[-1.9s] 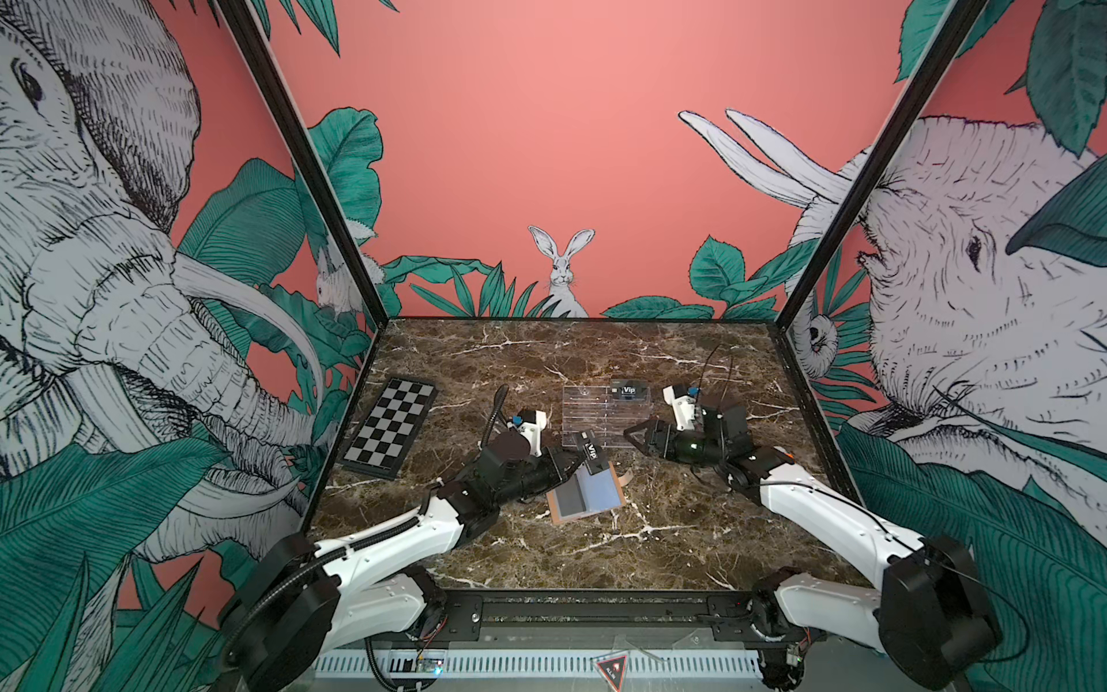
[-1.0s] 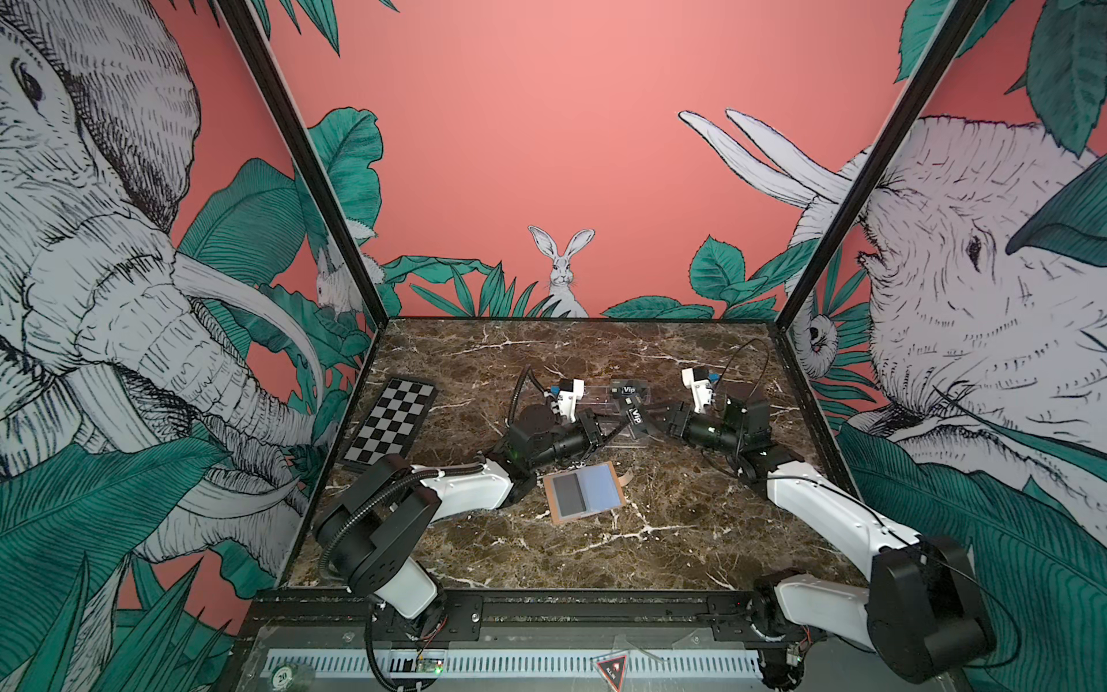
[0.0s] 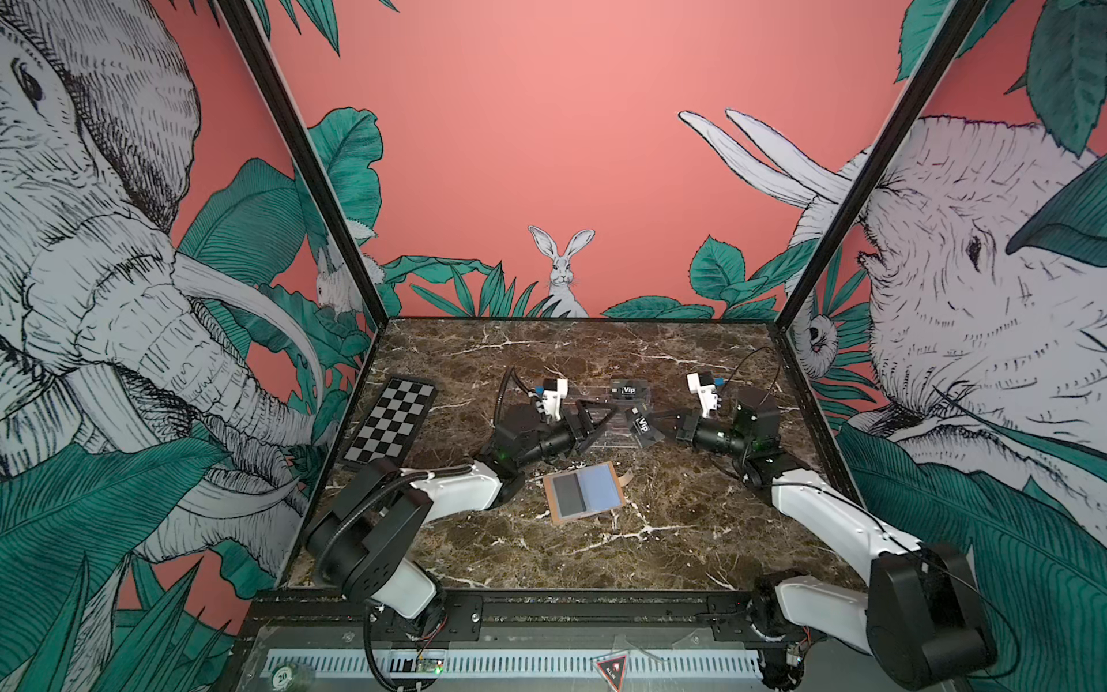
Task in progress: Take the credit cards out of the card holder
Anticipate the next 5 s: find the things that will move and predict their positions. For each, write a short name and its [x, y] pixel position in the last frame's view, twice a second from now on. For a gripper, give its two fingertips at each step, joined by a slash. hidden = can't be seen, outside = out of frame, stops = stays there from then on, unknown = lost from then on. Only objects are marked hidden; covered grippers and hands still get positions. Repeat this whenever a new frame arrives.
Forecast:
black VIP credit card: [640, 426] [648, 429] [654, 426] [655, 415] [650, 397] [641, 390] [636, 387] stops
robot's left gripper: [605, 425]/[616, 408] [547, 397]/[579, 392] [527, 389]/[568, 400] [524, 393]/[564, 411] [525, 396]/[565, 415] [528, 400]/[568, 416] [532, 400]/[572, 413] [528, 397]/[569, 409] stops
robot's right gripper: [647, 418]/[648, 419] [654, 425]/[655, 425] [658, 421]/[659, 420] [660, 416]/[661, 414] [663, 403]/[663, 401] [659, 387]/[659, 385] [650, 382]/[650, 380] [642, 375]/[641, 374] [633, 376]/[632, 375] stops

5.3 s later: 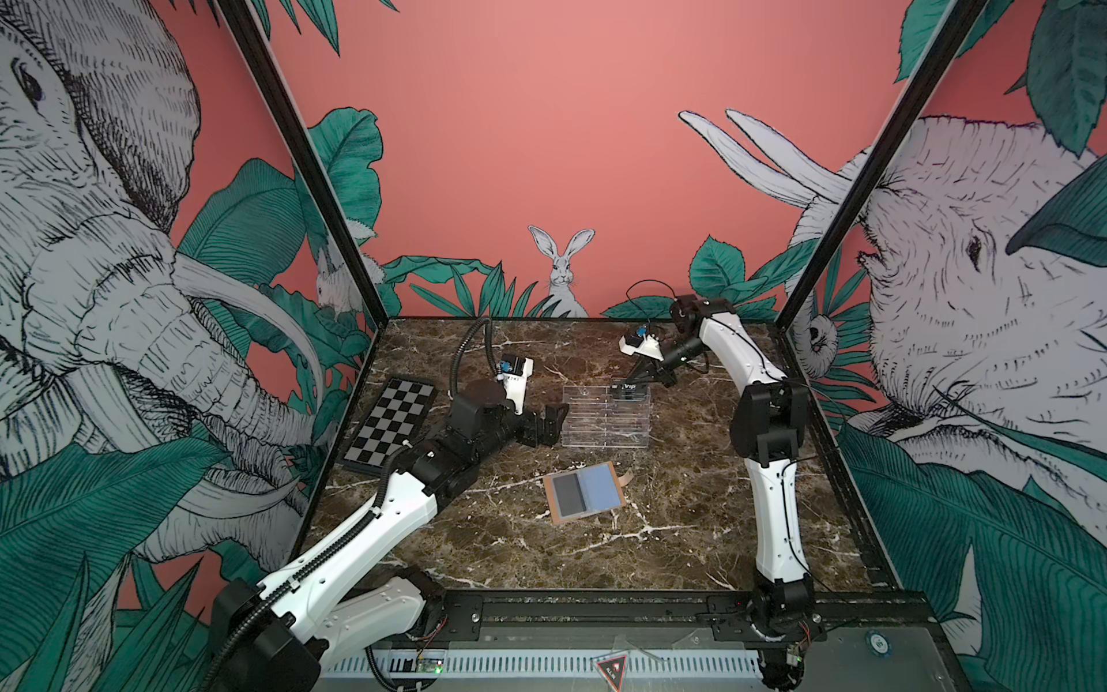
robot's left gripper: [525, 396]/[567, 406] [524, 400]/[565, 411] [524, 403]/[565, 413] [526, 405]/[566, 414] [522, 426]/[561, 429] [520, 438]/[558, 438] [527, 457]/[563, 452] [531, 481]/[564, 471] [536, 494]/[563, 482] [540, 501]/[566, 488] [543, 506]/[568, 495]
robot's right gripper: [627, 383]/[626, 381] [625, 382]/[625, 381] [627, 383]/[626, 381] [629, 368]/[628, 362] [650, 348]/[660, 325] [692, 334]/[736, 308] [738, 346]/[785, 347] [721, 376]/[760, 381] [698, 404]/[726, 411] [675, 427]/[699, 433] [628, 459]/[649, 459]

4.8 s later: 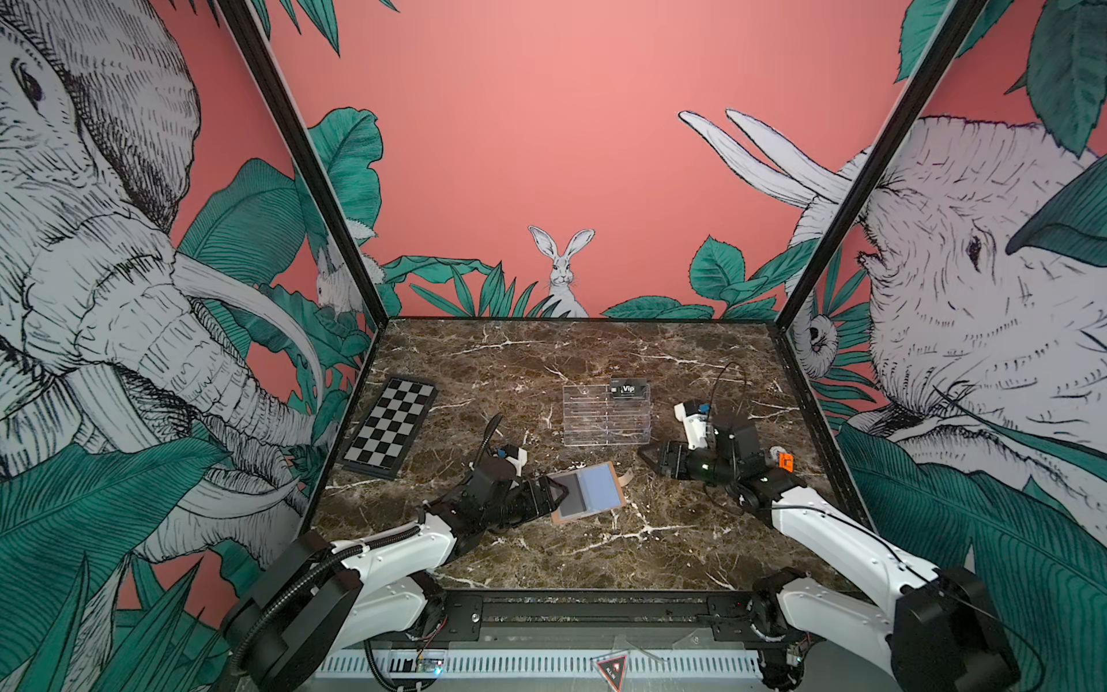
robot's left gripper: [542, 504]/[568, 492] [543, 507]/[568, 496] [545, 506]/[569, 495] [548, 505]/[570, 495] [551, 505]/[571, 497] [556, 502]/[571, 496] [560, 496]/[569, 492] [559, 495]/[565, 493] [565, 489]/[566, 488] stops
robot's right gripper: [640, 451]/[662, 452] [618, 469]/[636, 468] [612, 481]/[622, 480] [616, 486]/[620, 486] [620, 490]/[622, 490] [620, 490]/[622, 491] [620, 491]/[622, 491] [619, 490]/[620, 490] [616, 490]/[618, 490] [603, 487]/[620, 488] [588, 490]/[617, 485]

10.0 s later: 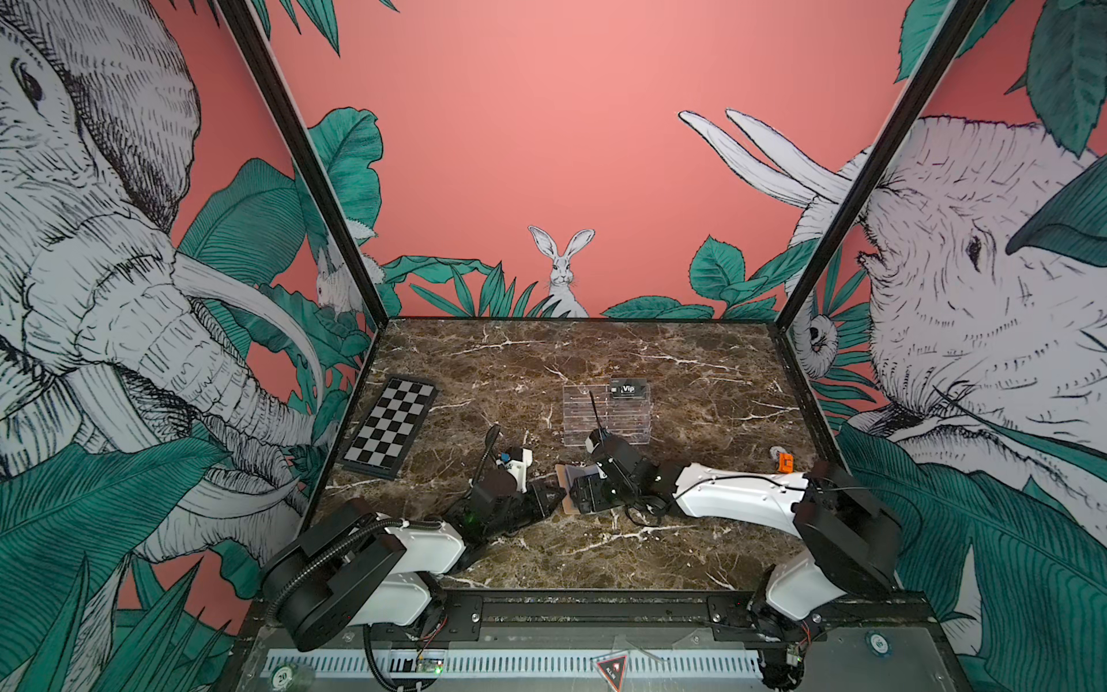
tan card holder: [590, 488] [592, 490] [594, 491] [602, 496] stops
robot's left gripper: [565, 494]/[565, 494] [564, 495]/[565, 495] [564, 498]/[564, 498] [571, 501]/[571, 501] [573, 505]/[580, 503] [545, 490]/[571, 485] [533, 458]/[566, 460] [538, 447]/[574, 455] [560, 462]/[589, 469] [581, 488]/[602, 492] [591, 504]/[607, 503]
robot's right gripper: [572, 493]/[604, 485] [577, 489]/[609, 482] [589, 489]/[622, 482] [619, 488]/[655, 483] [638, 480]/[678, 476] [645, 475]/[684, 473] [648, 470]/[676, 471] [643, 468]/[661, 470] [636, 472]/[647, 473] [634, 479]/[637, 480] [632, 486]/[634, 487]

